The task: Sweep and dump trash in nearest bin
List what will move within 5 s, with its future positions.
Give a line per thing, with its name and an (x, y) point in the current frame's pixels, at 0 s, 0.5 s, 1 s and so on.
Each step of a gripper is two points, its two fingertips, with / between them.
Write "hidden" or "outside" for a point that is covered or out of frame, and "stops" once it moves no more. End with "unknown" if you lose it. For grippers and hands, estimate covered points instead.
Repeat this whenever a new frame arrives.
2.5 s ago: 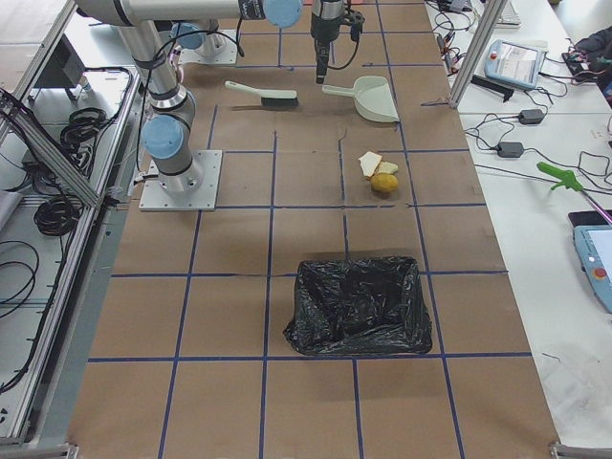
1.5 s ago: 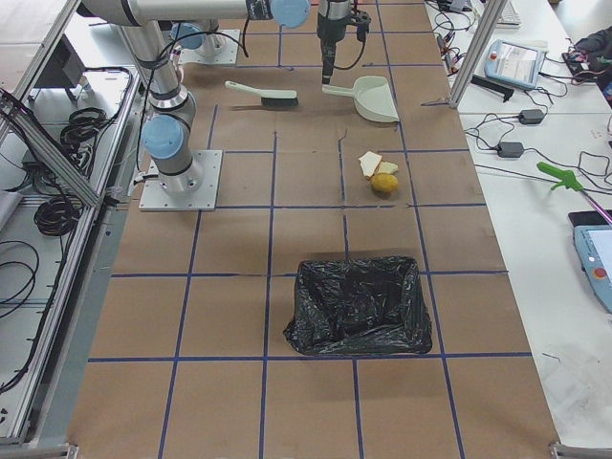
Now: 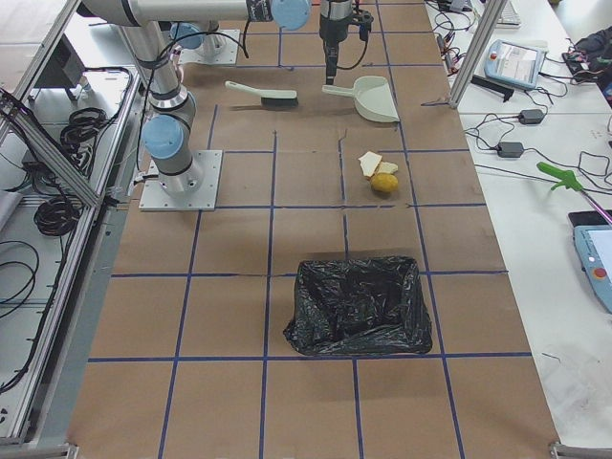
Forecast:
pale green hand brush: (269, 96) (269, 96) (269, 96) (269, 96) (269, 96) (269, 96) (269, 96) (268, 96) (268, 97) (268, 91) (269, 77)
robot's left gripper: (287, 9)/(288, 21) (270, 28)/(270, 41) (253, 50)/(253, 63) (249, 63)/(247, 77) (250, 76)/(250, 89) (248, 79)/(248, 92) (249, 84)/(248, 95) (246, 87)/(245, 97) (242, 90)/(241, 96) (238, 89)/(237, 92) (237, 72)/(236, 76)

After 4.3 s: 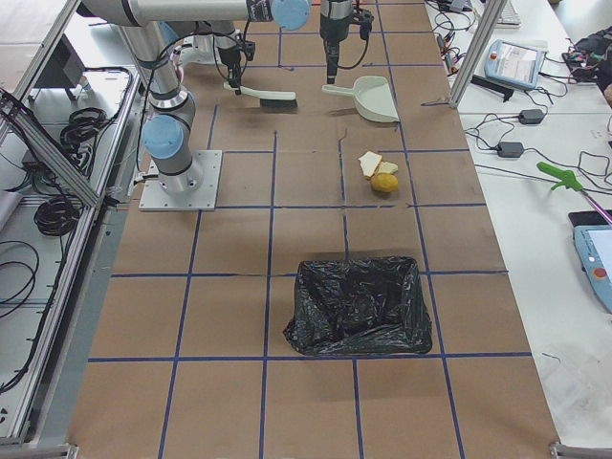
pale green hand brush: (268, 98) (269, 84) (271, 69) (284, 48) (295, 29) (301, 24) (304, 20) (304, 17) stops
robot's left gripper: (240, 91)/(240, 94) (236, 82)/(235, 86) (242, 56)/(240, 59) (253, 26)/(252, 30) (265, 10)/(265, 14) (270, 6)/(270, 10) (271, 6)/(271, 10) (274, 7)/(274, 10) (279, 8)/(279, 12) stops
robot's right gripper: (331, 64)/(330, 84) (331, 64)/(330, 83) (331, 65)/(330, 84) (333, 65)/(333, 84) (333, 60)/(333, 78) (334, 55)/(334, 72) (332, 51)/(332, 66) (329, 55)/(330, 70) (335, 73)/(337, 87) (340, 84)/(341, 97) (340, 87)/(342, 101)

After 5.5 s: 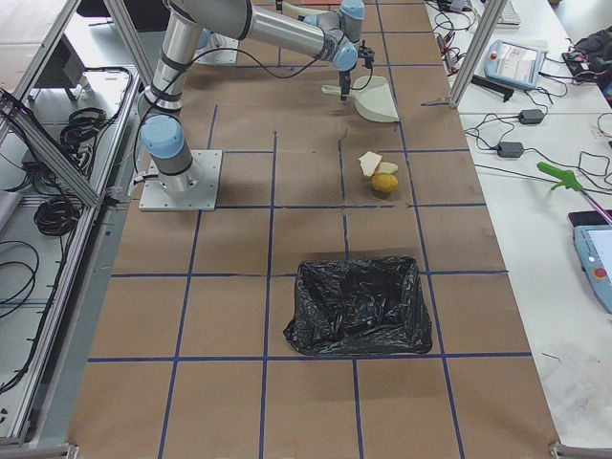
pale green dustpan: (372, 99) (372, 99) (373, 99) (375, 94) (376, 87) (375, 82) (378, 90) (381, 102) (381, 130) (379, 158) (378, 179)
robot's right gripper: (341, 86)/(343, 100) (341, 89)/(342, 100) (341, 92)/(342, 98) (344, 88)/(345, 93) (345, 79)/(345, 84) (341, 73)/(342, 78) (342, 79)/(343, 84) (346, 94)/(348, 100) (344, 124)/(349, 129) (344, 160)/(351, 166) (355, 182)/(365, 185)

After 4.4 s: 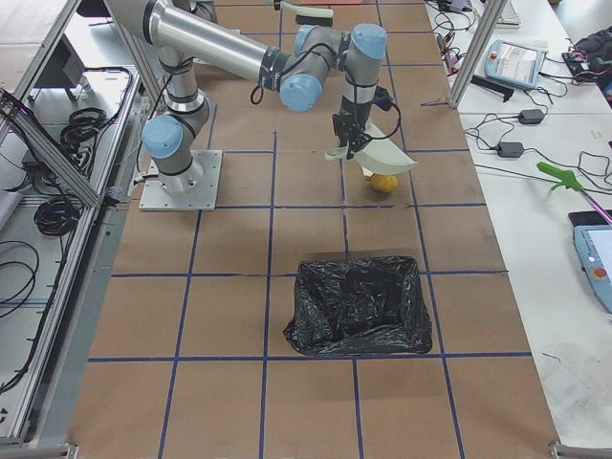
pale green hand brush: (309, 14) (309, 15) (309, 15) (314, 23) (325, 36) (336, 50) (347, 68) (358, 89) (368, 109) (375, 121) (378, 125)
pale green dustpan: (380, 154) (378, 175) (377, 196) (377, 208) (378, 213) (380, 218) (380, 220) (379, 219) (379, 216) stops
robot's left gripper: (277, 7)/(277, 11) (277, 7)/(278, 11) (277, 7)/(278, 11) (277, 8)/(278, 11) (282, 12)/(282, 15) (302, 34)/(302, 37) (318, 59)/(317, 63) (325, 79)/(325, 83) (337, 97)/(337, 101) (344, 110)/(344, 115) (348, 114)/(347, 120)
robot's right gripper: (343, 153)/(349, 159) (353, 178)/(362, 181) (364, 209)/(375, 211) (369, 233)/(381, 233) (377, 241)/(388, 241) (381, 246)/(392, 246) (383, 245)/(393, 244) (382, 245)/(393, 244) (383, 242)/(393, 241) (384, 238)/(394, 237) (383, 237)/(393, 236)

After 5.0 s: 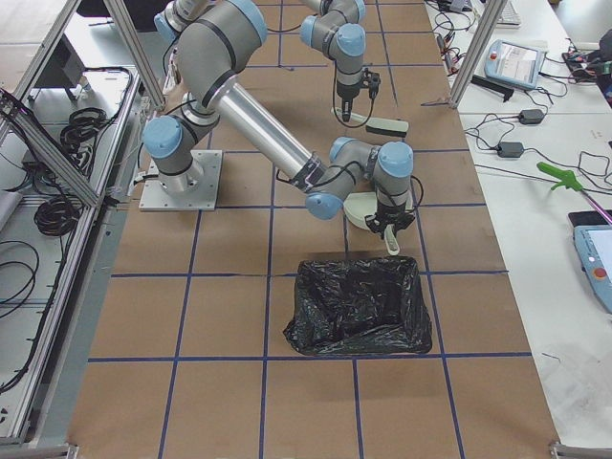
pale green hand brush: (379, 124) (376, 135) (372, 146) (370, 157) (368, 168) (364, 177) (361, 186) (362, 172) (366, 145) (368, 120) (363, 96)
pale green dustpan: (379, 211) (379, 211) (379, 211) (379, 211) (379, 211) (379, 211) (379, 211) (379, 211) (379, 209) (378, 207) (375, 197)
robot's left gripper: (348, 114)/(347, 119) (346, 124)/(346, 129) (343, 133)/(342, 139) (340, 147)/(340, 153) (334, 166)/(335, 171) (322, 184)/(323, 189) (318, 189)/(320, 193) (314, 183)/(316, 187) (327, 156)/(329, 162) (329, 114)/(330, 120) (317, 76)/(318, 82)

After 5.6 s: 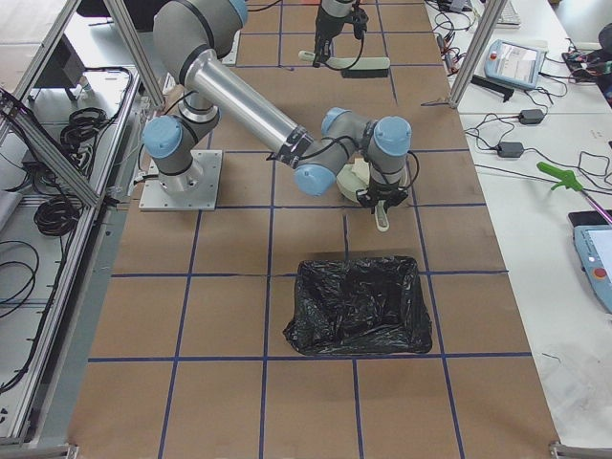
pale green hand brush: (356, 65) (345, 63) (334, 62) (308, 68) (294, 75) (280, 83) (269, 89) (265, 90) (261, 91) stops
pale green dustpan: (372, 186) (364, 175) (356, 167) (348, 181) (350, 216) (352, 250) (353, 282) (351, 304) (348, 325) (353, 326) (358, 322)
large white bread piece: (362, 169) (354, 159) (346, 151) (338, 168) (339, 201) (340, 235) (341, 261) hidden hidden hidden (346, 302)
yellow potato-like lump: hidden hidden hidden (363, 181) (368, 215) (372, 249) (376, 281) (374, 303) (373, 324) hidden hidden
robot's left gripper: (316, 60)/(317, 66) (313, 55)/(314, 61) (298, 57)/(299, 62) (276, 63)/(276, 68) (258, 72)/(258, 77) (243, 79)/(243, 83) (238, 81)/(238, 86) (236, 85)/(236, 90) (237, 88)/(236, 95) (246, 80)/(244, 91) (264, 59)/(261, 71)
robot's right gripper: (373, 212)/(384, 211) (364, 196)/(375, 195) (357, 193)/(368, 192) (346, 213)/(358, 213) (338, 240)/(351, 240) (348, 276)/(361, 276) (354, 331)/(369, 330) (345, 367)/(360, 365) (344, 378)/(360, 377) (355, 370)/(371, 369) (362, 362)/(377, 362)

